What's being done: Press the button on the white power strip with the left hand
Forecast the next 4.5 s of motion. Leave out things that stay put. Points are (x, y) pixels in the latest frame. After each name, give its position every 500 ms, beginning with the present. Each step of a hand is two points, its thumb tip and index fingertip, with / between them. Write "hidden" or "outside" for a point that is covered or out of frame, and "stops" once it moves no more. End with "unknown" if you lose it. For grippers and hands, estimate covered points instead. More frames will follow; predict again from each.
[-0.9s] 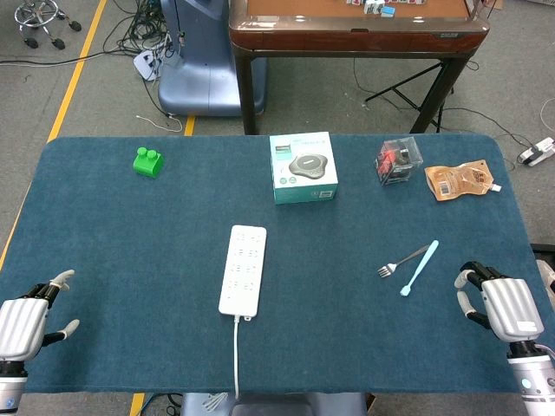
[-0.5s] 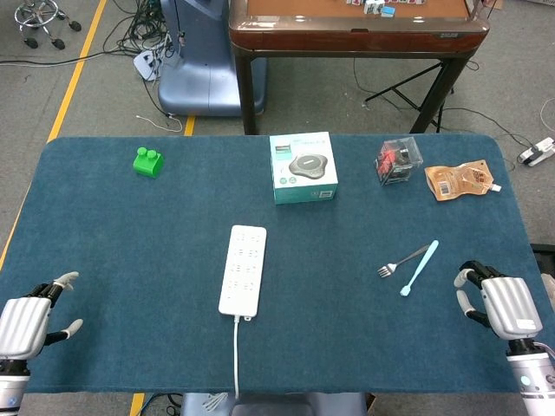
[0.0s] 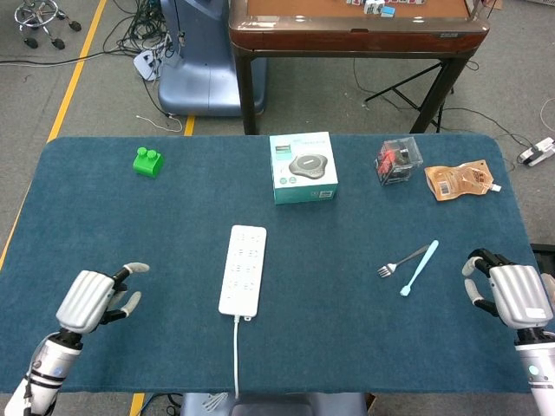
left robot hand: (139, 294)/(147, 268) (202, 301)/(220, 283) (226, 312)/(249, 292) (238, 315)/(259, 298) (231, 314)/(249, 298) (226, 314)/(243, 298) (224, 314)/(241, 299) (224, 314)/(241, 299) (220, 309)/(238, 293) (166, 285)/(181, 262)
right robot hand: (467, 281)/(465, 273) (477, 276)/(474, 269) (478, 275)/(475, 267) (475, 275)/(473, 268) (470, 277)/(467, 270) (466, 278)/(463, 271) stops

